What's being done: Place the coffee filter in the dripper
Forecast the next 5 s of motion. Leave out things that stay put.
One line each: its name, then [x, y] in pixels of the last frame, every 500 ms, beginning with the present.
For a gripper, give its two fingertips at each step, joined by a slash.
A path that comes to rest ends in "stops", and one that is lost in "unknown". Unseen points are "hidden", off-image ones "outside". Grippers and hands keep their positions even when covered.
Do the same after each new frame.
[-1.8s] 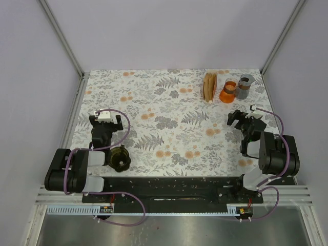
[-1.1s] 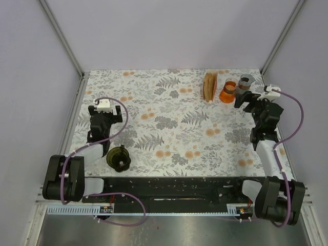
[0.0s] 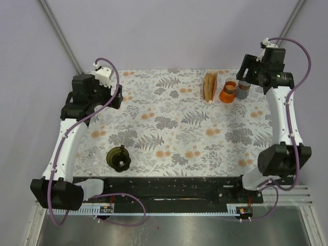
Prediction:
orange glass carafe: [229, 91] [229, 91] [229, 91] [228, 91] [227, 92] [227, 96] [212, 108] [186, 115] [177, 118] stops
robot's left gripper: [105, 91]/[122, 98] [106, 96]/[123, 102] [106, 98]/[123, 104] [107, 99]/[124, 105] [107, 99]/[124, 105] [107, 99]/[124, 105] [107, 99]/[124, 105] [107, 99]/[124, 106] [107, 102]/[123, 109] [107, 108]/[122, 117] [107, 127]/[116, 139]
robot's right gripper: [237, 76]/[252, 79] [237, 78]/[247, 81] [235, 83]/[242, 85] [236, 85]/[240, 86] [234, 87]/[237, 88] [234, 90]/[235, 90] [226, 104]/[227, 104] [189, 109]/[190, 109] [183, 112]/[184, 112] [178, 112]/[184, 112] [179, 103]/[188, 101]

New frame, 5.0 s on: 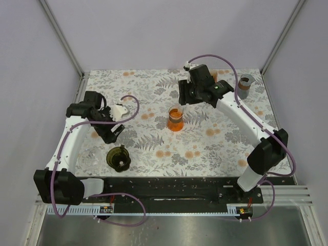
dark green dripper: [119, 158] [119, 158] [126, 142] [132, 126] [138, 111] [142, 107] [163, 98] [173, 99] [174, 104] stops
robot's left gripper: [107, 129]/[116, 141] [111, 140]/[117, 150] [118, 149]/[118, 149] [123, 117]/[123, 117] [128, 108]/[129, 108] [130, 107]/[131, 107] [116, 97]/[131, 97] [114, 99]/[129, 100] stops
robot's right gripper: [179, 102]/[189, 100] [181, 106]/[191, 104] [182, 107]/[192, 105] [173, 106]/[182, 103] [142, 103]/[153, 100] [147, 105]/[148, 105] [167, 88]/[168, 88] [179, 98]/[180, 98] [180, 103]/[180, 103] [180, 104]/[180, 104] [177, 105]/[184, 103]

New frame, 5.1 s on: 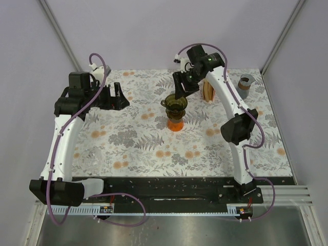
brown paper coffee filter: [208, 87] [208, 87] [208, 87] [208, 87] [208, 87] [208, 87] [208, 87] [208, 87] [209, 85] [208, 80] [192, 98]
robot's left gripper: [114, 102]/[129, 103] [112, 106]/[127, 108] [116, 108]/[130, 109] [116, 110]/[130, 110] [117, 111]/[131, 111] [117, 111]/[131, 112] [117, 111]/[131, 112] [118, 111]/[131, 112] [118, 110]/[131, 111] [119, 95]/[133, 99] [159, 83]/[173, 100]
robot's right gripper: [176, 99]/[184, 97] [197, 73]/[206, 70] [211, 68]/[215, 68] [210, 74]/[213, 73] [212, 77]/[214, 76] [213, 78]/[215, 77] [215, 80]/[215, 80] [215, 80]/[215, 80] [216, 69]/[216, 69] [212, 69]/[212, 69] [193, 89]/[193, 89]

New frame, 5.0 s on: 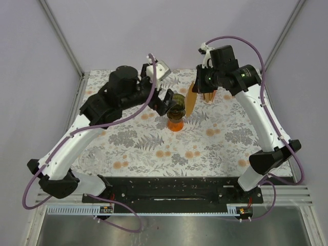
brown paper coffee filter: [191, 99] [185, 104] [183, 104] [179, 100] [171, 97] [173, 96] [174, 93] [175, 95] [177, 100] stops
robot's left gripper: [161, 85]/[176, 101] [167, 88]/[183, 103] [170, 92]/[182, 101] [173, 94]/[173, 94] [167, 90]/[167, 90] [167, 88]/[167, 88] [163, 89]/[163, 89] [161, 93]/[164, 94] [156, 90]/[166, 94] [159, 92]/[169, 96] [162, 95]/[165, 96]
robot's right gripper: [193, 90]/[193, 90] [187, 92]/[187, 92] [185, 92]/[185, 92] [185, 92]/[188, 92] [176, 96]/[183, 95] [175, 93]/[181, 92] [185, 90]/[185, 90] [186, 94]/[186, 94] [182, 98]/[182, 98] stops

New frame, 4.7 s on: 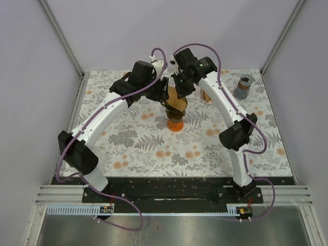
robot's left gripper: [160, 94]/[168, 97] [164, 96]/[164, 96] [165, 98]/[165, 98] [166, 99]/[166, 99] [164, 98]/[167, 99] [156, 92]/[165, 95] [158, 97]/[167, 99] stops
robot's right gripper: [179, 98]/[179, 98] [181, 97]/[181, 97] [179, 96]/[186, 94] [177, 99]/[177, 99] [175, 103]/[175, 103] [177, 106]/[177, 106] [176, 109]/[176, 109] [176, 109]/[176, 109] [176, 109]/[176, 109] [175, 101]/[175, 101] [180, 92]/[180, 92]

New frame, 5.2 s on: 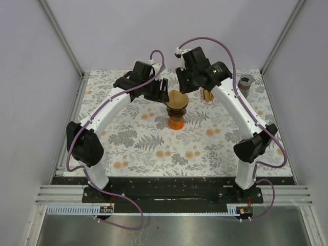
grey glass carafe: [244, 87] [244, 87] [244, 87] [244, 87] [244, 87] [244, 90] [237, 95] [212, 116] [190, 139] [179, 147] [176, 147]
robot's left gripper: [159, 98]/[169, 100] [151, 88]/[167, 94] [120, 87]/[138, 92] [111, 95]/[128, 99] [114, 97]/[131, 101] [115, 98]/[131, 101] [115, 98]/[132, 101] [115, 98]/[131, 101] [114, 99]/[130, 101] [114, 100]/[130, 101] [112, 101]/[128, 105]
robot's right gripper: [181, 90]/[184, 89] [217, 77]/[236, 78] [252, 70]/[267, 77] [256, 76]/[263, 83] [251, 79]/[257, 85] [251, 84]/[251, 84] [250, 93]/[250, 94] [216, 107]/[217, 107] [193, 137]/[193, 137] [184, 140]/[184, 140] [176, 138]/[183, 138]

